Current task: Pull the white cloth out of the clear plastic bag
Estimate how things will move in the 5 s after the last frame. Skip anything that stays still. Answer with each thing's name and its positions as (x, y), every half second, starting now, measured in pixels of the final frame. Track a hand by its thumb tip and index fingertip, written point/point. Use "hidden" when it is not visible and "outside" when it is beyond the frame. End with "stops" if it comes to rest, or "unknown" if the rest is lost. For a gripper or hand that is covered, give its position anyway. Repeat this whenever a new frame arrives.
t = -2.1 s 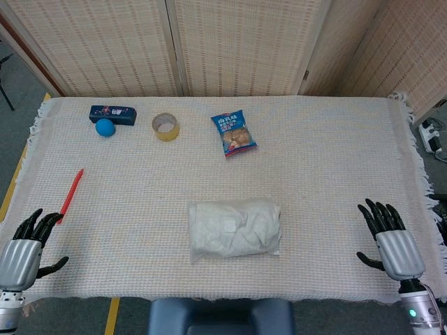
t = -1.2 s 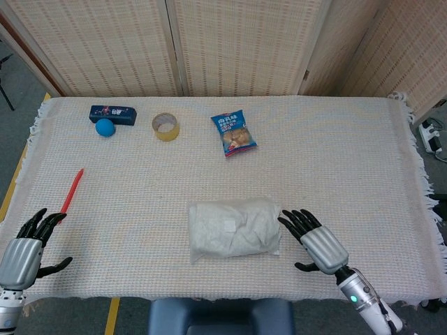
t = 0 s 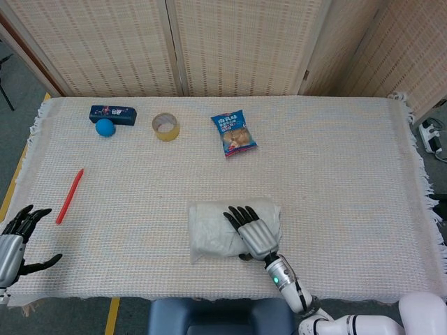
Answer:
white cloth: (235, 228) (233, 218) (229, 204) (228, 199) stops
clear plastic bag: (234, 228) (231, 218) (228, 204) (226, 199) stops
left robot hand: (62, 255)/(52, 210) (60, 254)/(49, 209) (66, 255)/(57, 211) (92, 257)/(87, 219) (134, 253)/(131, 230) (159, 252)/(156, 238) (167, 240)/(164, 227) (183, 238)/(179, 223) (190, 235)/(184, 221) (193, 232)/(185, 223) (191, 224)/(184, 219)
right robot hand: (239, 256)/(223, 213) (230, 243)/(219, 200) (229, 227)/(218, 185) (238, 226)/(227, 182) (276, 224)/(273, 177) (300, 215)/(306, 169) (306, 213)/(311, 167) (310, 211)/(315, 166) (313, 210)/(318, 166) (315, 209)/(319, 166) (317, 209)/(322, 165)

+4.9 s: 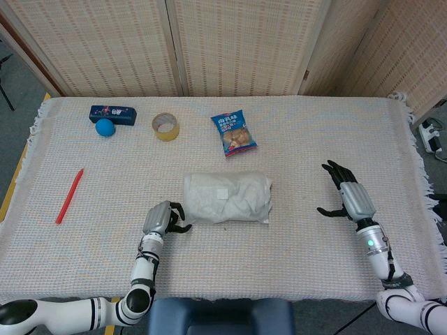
left robot hand: (191, 225)/(184, 219) (189, 218)/(184, 218) (189, 218)/(184, 218) (188, 219)/(183, 220) (187, 222)/(181, 217) (188, 228)/(180, 203) (189, 223)/(183, 210) (187, 219)/(184, 217) (187, 219)/(183, 218) (184, 217)/(180, 216) (180, 215)/(177, 214)
right robot hand: (317, 209)/(322, 165) (318, 209)/(322, 166) (314, 212)/(317, 175) (315, 211)/(318, 174) (317, 208)/(321, 170) (317, 209)/(320, 170) (318, 208)/(322, 170) (320, 207)/(323, 170) (309, 209)/(312, 177) (287, 208)/(287, 185) (277, 210)/(277, 189)

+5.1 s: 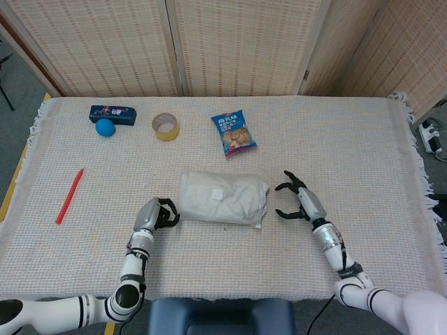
white cloth: (223, 198) (223, 198) (220, 199) (219, 199) (220, 199) (232, 201) (257, 203) (289, 204) (328, 203) stops
clear plastic bag: (221, 198) (221, 198) (218, 199) (217, 199) (216, 199) (211, 200) (201, 198) (190, 195) (175, 200) (182, 201) (182, 201)
left robot hand: (179, 215)/(176, 214) (178, 214)/(175, 213) (175, 213)/(172, 212) (175, 213)/(171, 212) (172, 211)/(169, 210) (166, 208)/(163, 206) (156, 204)/(153, 203) (143, 200)/(140, 200) (129, 208)/(126, 207) (146, 218)/(131, 177) (108, 236)/(101, 190)
right robot hand: (276, 210)/(275, 189) (264, 212)/(264, 192) (259, 212)/(261, 197) (263, 207)/(262, 201) (269, 205)/(267, 200) (284, 202)/(281, 198) (313, 196)/(310, 191) (350, 188)/(347, 184) (390, 186)/(387, 182) (365, 195)/(376, 156) (359, 230)/(360, 186)

